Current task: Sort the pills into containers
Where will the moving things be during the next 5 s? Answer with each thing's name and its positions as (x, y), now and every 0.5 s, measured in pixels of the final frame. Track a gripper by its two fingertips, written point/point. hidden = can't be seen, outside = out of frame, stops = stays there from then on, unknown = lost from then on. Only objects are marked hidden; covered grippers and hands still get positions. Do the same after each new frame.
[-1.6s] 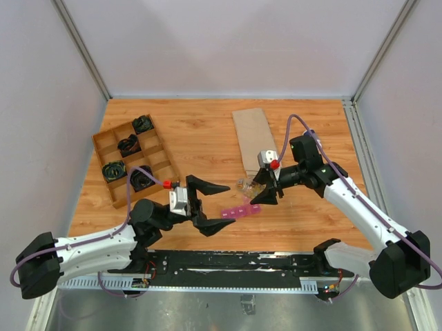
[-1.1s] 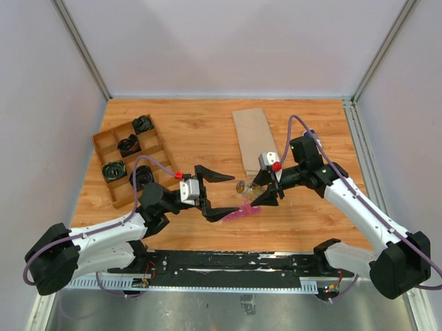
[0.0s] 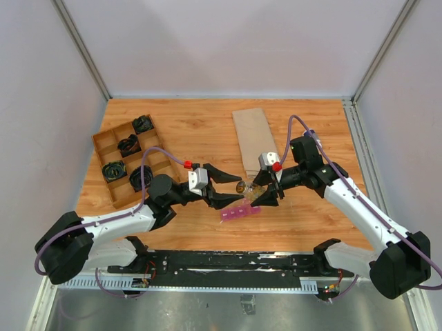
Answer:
robot's left gripper: (241, 179)/(244, 195) (242, 182)/(244, 193) (242, 179)/(245, 188) (241, 175)/(247, 180) (239, 175)/(249, 183) (232, 175)/(244, 188) (224, 172)/(232, 199) (239, 170)/(241, 194) (243, 176)/(244, 190) (242, 178)/(242, 189) (240, 177)/(244, 184)

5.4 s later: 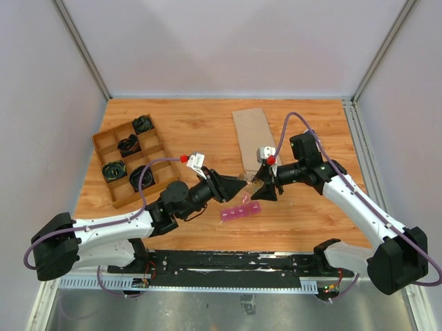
small round bottle cap: (242, 178) (242, 178) (241, 179) (240, 181) (240, 182) (240, 182) (240, 182) (240, 181) (239, 177) (230, 170) hidden
robot's left gripper: (240, 178)/(245, 180) (238, 177)/(247, 177) (229, 178)/(243, 179) (224, 177)/(234, 203) (240, 169)/(242, 195) (242, 171)/(243, 193) (243, 177)/(243, 190) (242, 178)/(242, 189) (240, 179)/(244, 186) (234, 170)/(240, 173) (211, 181)/(220, 182)

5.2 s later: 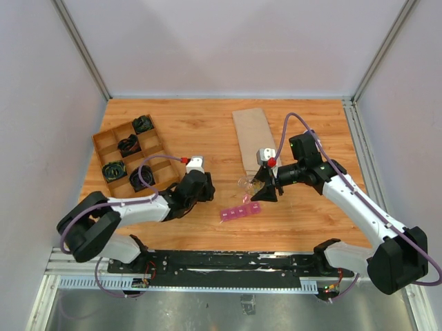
clear pill bottle: (251, 185) (251, 185) (252, 183) (252, 179) (253, 176) (253, 176) (251, 175) (241, 177) (231, 179) (221, 185) (218, 189)
robot's left gripper: (204, 187)/(214, 188) (199, 187)/(210, 187) (200, 178)/(216, 178) (213, 178)/(223, 186) (228, 178)/(239, 184) (242, 172)/(255, 174) (248, 171)/(260, 171) (252, 172)/(261, 173) (239, 172)/(250, 175) (214, 179)/(225, 187) (217, 182)/(226, 190)
robot's right gripper: (251, 198)/(250, 184) (251, 198)/(250, 184) (251, 198)/(250, 184) (251, 192)/(251, 179) (251, 189)/(251, 177) (251, 189)/(251, 177) (251, 189)/(251, 176) (251, 189)/(252, 176) (254, 201)/(253, 175) (257, 199)/(257, 173) (257, 199)/(256, 173)

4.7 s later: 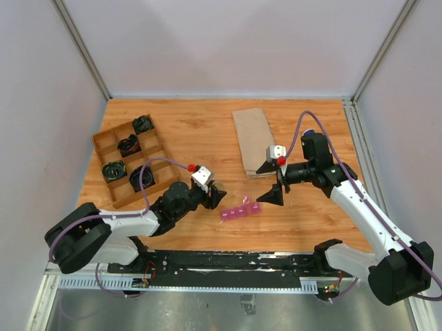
clear pill bottle: (218, 189) (218, 189) (219, 190) (220, 191) (221, 191) (221, 191) (221, 190) (222, 186) (228, 180) (235, 185) (232, 184)
robot's left gripper: (216, 182)/(226, 191) (216, 182)/(226, 189) (216, 183)/(227, 191) (208, 181)/(223, 197) (199, 174)/(215, 195) (194, 175)/(209, 192) (196, 178)/(211, 195) (198, 179)/(212, 197) (209, 188)/(222, 214) (214, 184)/(231, 207) (225, 178)/(242, 196)
robot's right gripper: (257, 199)/(256, 173) (256, 199)/(256, 173) (256, 199)/(256, 173) (255, 200)/(253, 175) (231, 194)/(222, 170) (224, 197)/(217, 176) (221, 197)/(216, 180) (219, 194)/(216, 183) (227, 182)/(225, 169) (235, 189)/(236, 178) (233, 186)/(234, 176)

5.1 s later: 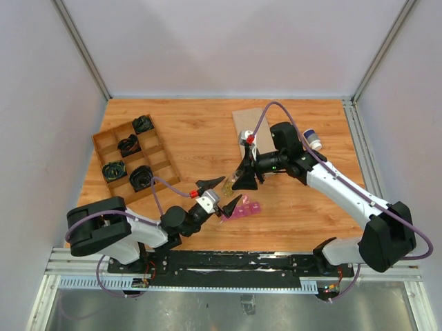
clear pill bottle: (232, 183) (230, 185) (230, 185) (230, 185) (229, 198) (233, 210) (234, 212) (234, 208) (232, 193) (229, 178) (223, 199)
robot's left gripper: (226, 177)/(242, 194) (226, 175)/(242, 190) (227, 176)/(242, 188) (230, 179)/(241, 189) (228, 192)/(235, 205) (237, 208)/(239, 223) (240, 209)/(241, 224) (241, 211)/(242, 226) (230, 194)/(231, 206) (227, 167)/(233, 182) (226, 192)/(231, 208)
robot's right gripper: (232, 186)/(233, 176) (231, 187)/(232, 177) (231, 187)/(232, 177) (230, 189)/(232, 178) (245, 198)/(240, 171) (246, 218)/(233, 189) (241, 224)/(230, 200) (240, 223)/(230, 200) (266, 181)/(269, 153) (272, 168)/(283, 146) (274, 167)/(285, 146)

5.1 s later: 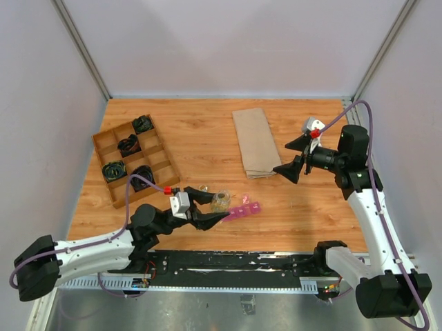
clear pill bottle: (221, 202) (224, 216) (237, 210) (238, 210) hidden hidden hidden hidden hidden hidden hidden
robot's left gripper: (225, 196)/(229, 211) (228, 212)/(232, 225) (238, 209)/(242, 222) (239, 211)/(243, 223) (236, 212)/(240, 224) (234, 210)/(239, 222) (231, 211)/(236, 223) (230, 212)/(234, 223) stops
robot's right gripper: (274, 167)/(285, 146) (275, 173)/(285, 152) (280, 176)/(290, 155) (283, 174)/(295, 155) stops

